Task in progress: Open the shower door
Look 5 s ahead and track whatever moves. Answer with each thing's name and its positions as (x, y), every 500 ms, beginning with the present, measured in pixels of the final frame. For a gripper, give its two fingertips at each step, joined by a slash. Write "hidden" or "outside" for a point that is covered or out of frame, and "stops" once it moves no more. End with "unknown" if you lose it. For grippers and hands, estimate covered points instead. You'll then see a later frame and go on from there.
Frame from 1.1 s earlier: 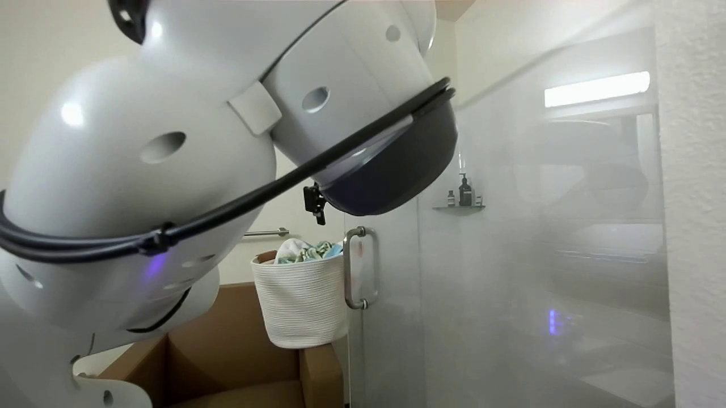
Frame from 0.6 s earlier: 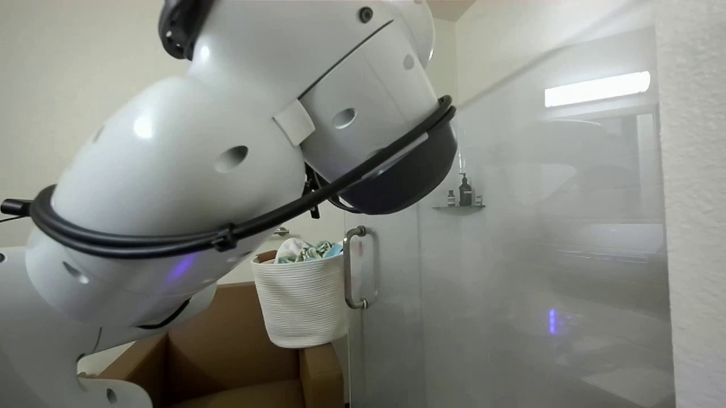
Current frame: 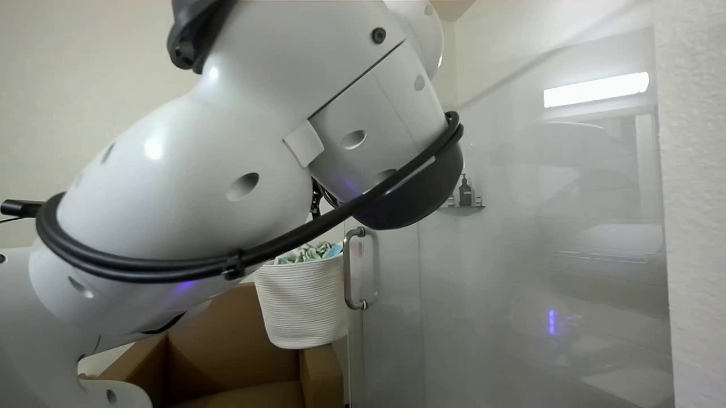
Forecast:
gripper: (339, 205)/(320, 220) (338, 206)/(319, 221) (338, 206)/(319, 221) (338, 206)/(319, 221) (338, 206)/(319, 221) (338, 206)/(319, 221) (336, 207)/(318, 221) (339, 202)/(323, 217) (341, 185)/(332, 200) (334, 175)/(333, 190) (325, 176)/(330, 189)

